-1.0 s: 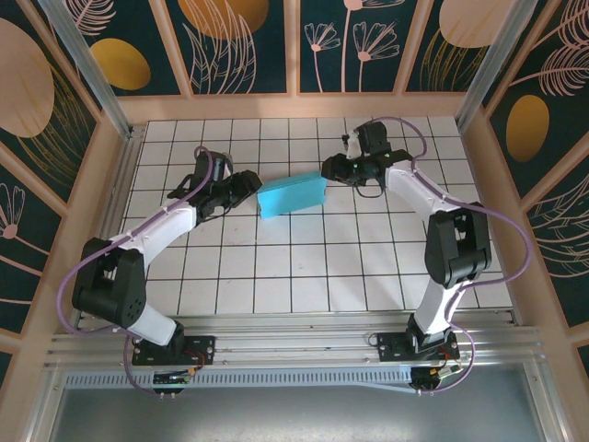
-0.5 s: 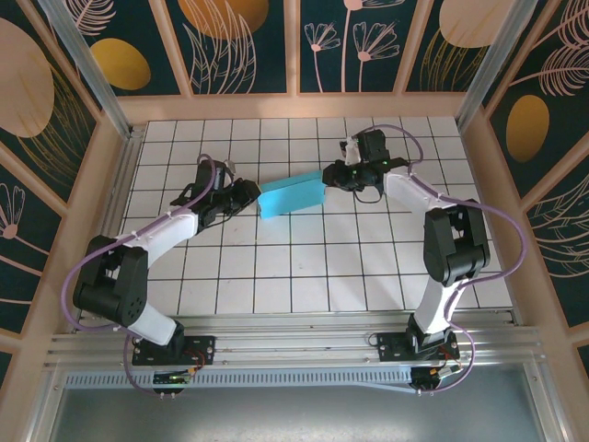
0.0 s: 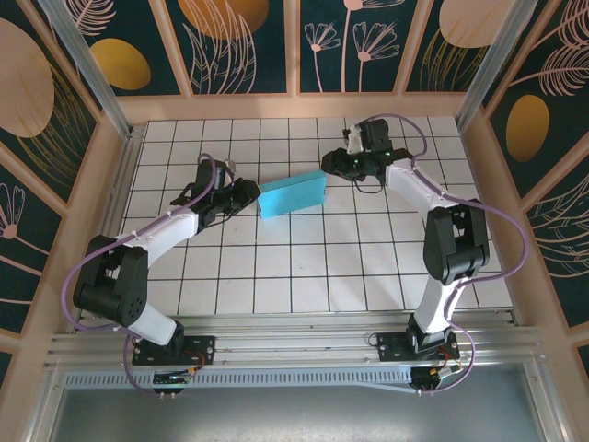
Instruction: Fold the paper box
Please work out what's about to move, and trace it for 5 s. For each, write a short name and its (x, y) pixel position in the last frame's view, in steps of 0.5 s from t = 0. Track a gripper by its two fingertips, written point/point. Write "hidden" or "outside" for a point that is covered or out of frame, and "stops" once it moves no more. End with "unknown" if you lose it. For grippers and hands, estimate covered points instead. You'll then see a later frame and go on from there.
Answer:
blue paper box: (292, 193) (295, 203) (297, 210) (294, 202) (291, 194) (287, 186) (279, 162) (273, 148) stops
robot's left gripper: (255, 194)/(258, 191) (256, 195)/(260, 192) (255, 227)/(265, 220) (254, 231)/(266, 224) (264, 217)/(269, 214) (255, 179)/(260, 176) (244, 151)/(249, 147) (241, 151)/(249, 145) (224, 143)/(241, 134) (178, 169)/(208, 161) (156, 216)/(190, 208)
robot's right gripper: (322, 167)/(331, 170) (325, 176)/(326, 176) (332, 211)/(341, 214) (329, 216)/(341, 221) (323, 219)/(329, 222) (312, 181)/(317, 184) (300, 150)/(305, 153) (296, 147)/(305, 152) (313, 130)/(330, 137) (385, 160)/(414, 168) (406, 206)/(436, 216)

